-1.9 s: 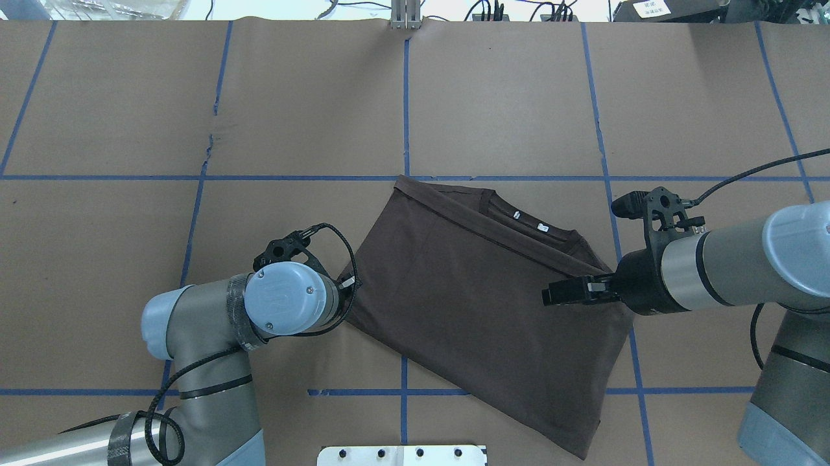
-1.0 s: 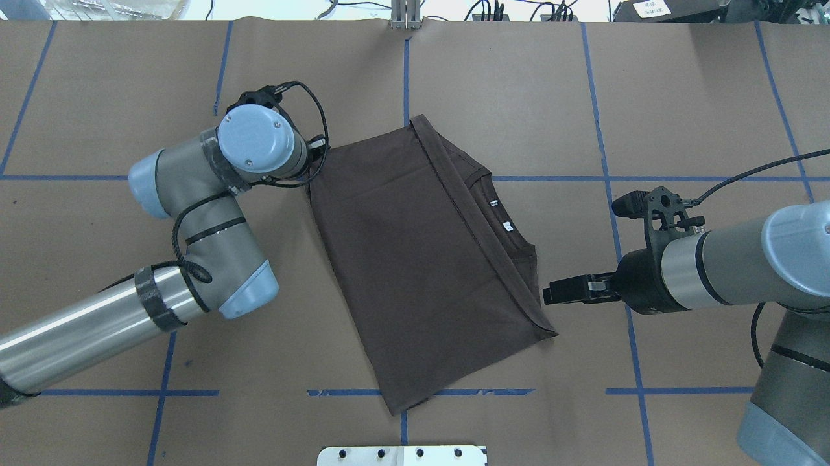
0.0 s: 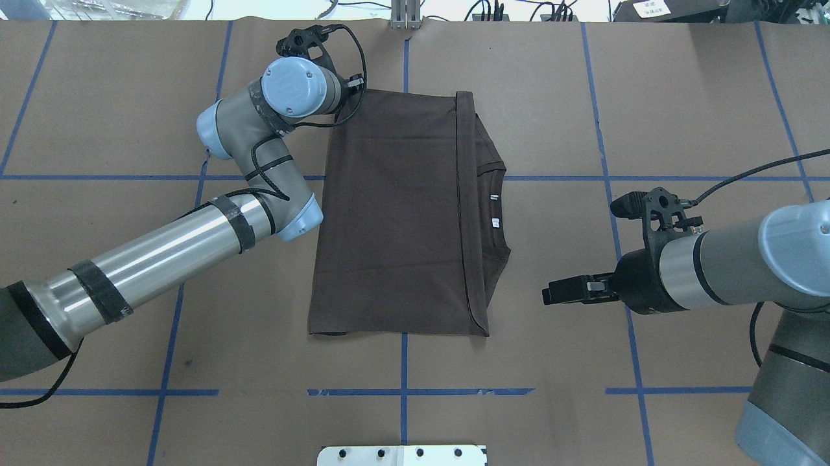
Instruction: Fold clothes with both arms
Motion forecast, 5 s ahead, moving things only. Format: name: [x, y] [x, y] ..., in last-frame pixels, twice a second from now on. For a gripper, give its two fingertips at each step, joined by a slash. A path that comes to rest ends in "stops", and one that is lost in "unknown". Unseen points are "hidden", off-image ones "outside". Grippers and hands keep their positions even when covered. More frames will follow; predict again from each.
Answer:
robot's left gripper: [341, 95]/[343, 94] [307, 81]/[342, 69] [265, 102]/[311, 89] [255, 155]/[307, 141] [255, 164]/[307, 150] [255, 164]/[306, 151] [258, 169]/[309, 155] [262, 173]/[313, 158] [265, 175]/[316, 160] stops
robot's right gripper: [544, 296]/[591, 294] [533, 286]/[580, 285] [482, 274]/[534, 273] [454, 278]/[503, 276] [459, 298]/[508, 295] [463, 314]/[512, 310] [469, 316]/[518, 312] [477, 318]/[526, 314] [491, 306]/[541, 302] [510, 282]/[560, 278] [488, 245]/[538, 240]

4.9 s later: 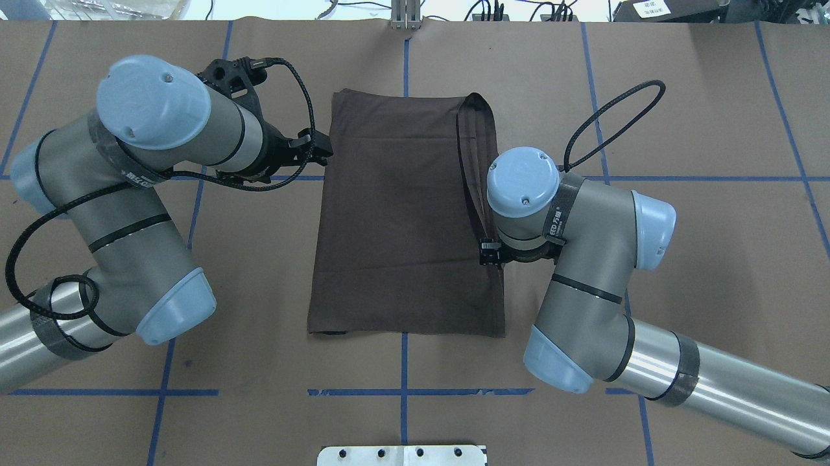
robot's left gripper: [271, 176]/[322, 160] [271, 176]/[323, 160] [272, 176]/[323, 160] [272, 175]/[324, 160] [274, 176]/[325, 160] [292, 232]/[343, 213] [310, 312]/[356, 285] [307, 332]/[350, 305] [303, 330]/[344, 304] [300, 330]/[338, 306] [305, 328]/[334, 310]
robot's right gripper: [494, 253]/[544, 248] [459, 213]/[506, 209] [466, 213]/[511, 209] [485, 212]/[531, 207] [509, 195]/[556, 189] [491, 194]/[542, 192] [482, 209]/[536, 212] [478, 213]/[532, 217] stops

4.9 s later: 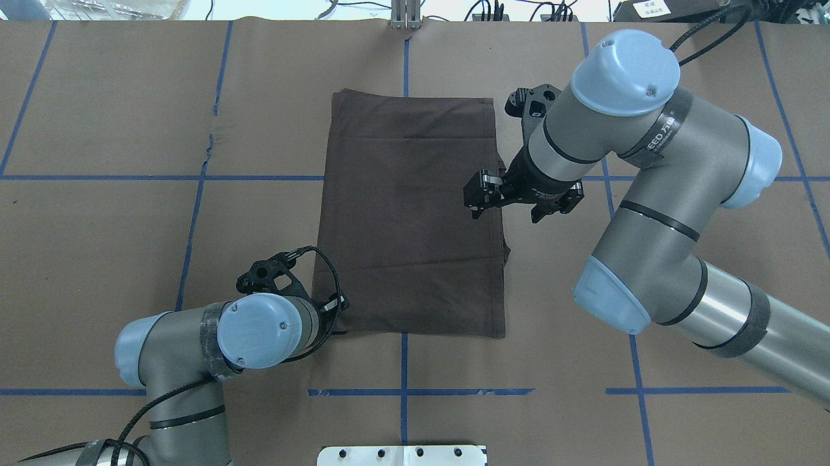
robot's left gripper: [304, 329]/[335, 309] [320, 320]/[323, 318] [325, 318]/[326, 317] stops
robot's right gripper: [476, 214]/[530, 218] [476, 214]/[530, 218] [472, 220]/[527, 229] [453, 258]/[504, 281] [450, 296]/[491, 328] [451, 306]/[489, 340] [449, 307]/[486, 340] [455, 312]/[492, 345] [456, 315]/[492, 347] [456, 315]/[489, 345] [461, 318]/[482, 338]

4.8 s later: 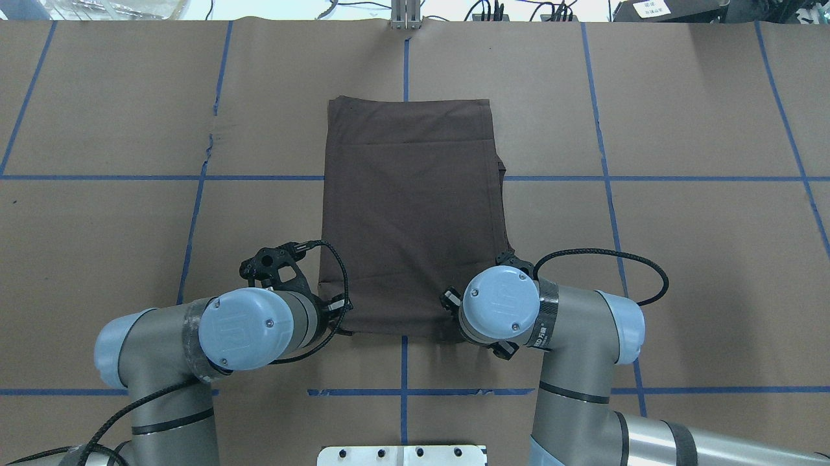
dark brown T-shirt: [412, 220] [413, 221] [413, 221] [415, 226] [416, 235] [411, 262] [406, 276] [407, 248] [407, 237] [404, 230] [405, 218]
robot's left gripper: [325, 314]/[327, 314] [325, 314]/[327, 314] [325, 314]/[327, 314] [328, 315]/[329, 314] [335, 328]/[336, 327] [325, 382]/[327, 381] [333, 359]/[335, 358] [321, 260]/[322, 259] [316, 230]/[318, 229] [320, 203]/[322, 202] [283, 118]/[308, 102]
robot's right gripper: [459, 317]/[485, 341] [461, 318]/[482, 337] [464, 321]/[472, 329] [465, 322]/[467, 324] [465, 328]/[468, 330] [469, 361]/[472, 363] [460, 328]/[462, 330] [454, 252]/[456, 254] [448, 212]/[450, 214] [446, 189]/[448, 191] [454, 113]/[467, 123]

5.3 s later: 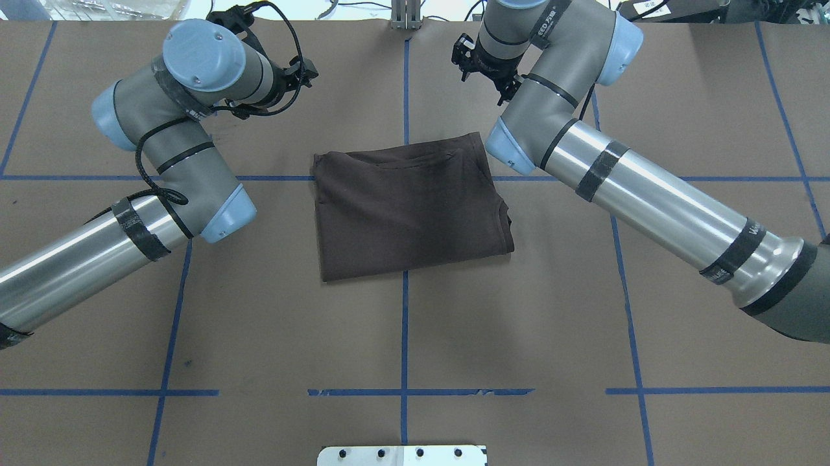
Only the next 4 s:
robot's left gripper: [265, 106]/[306, 84] [222, 97]/[267, 80] [52, 73]/[106, 72] outside outside outside outside outside outside
robot's right gripper: [469, 79]/[501, 100] [546, 47]/[590, 65] [716, 51]/[768, 50] outside outside outside outside stops

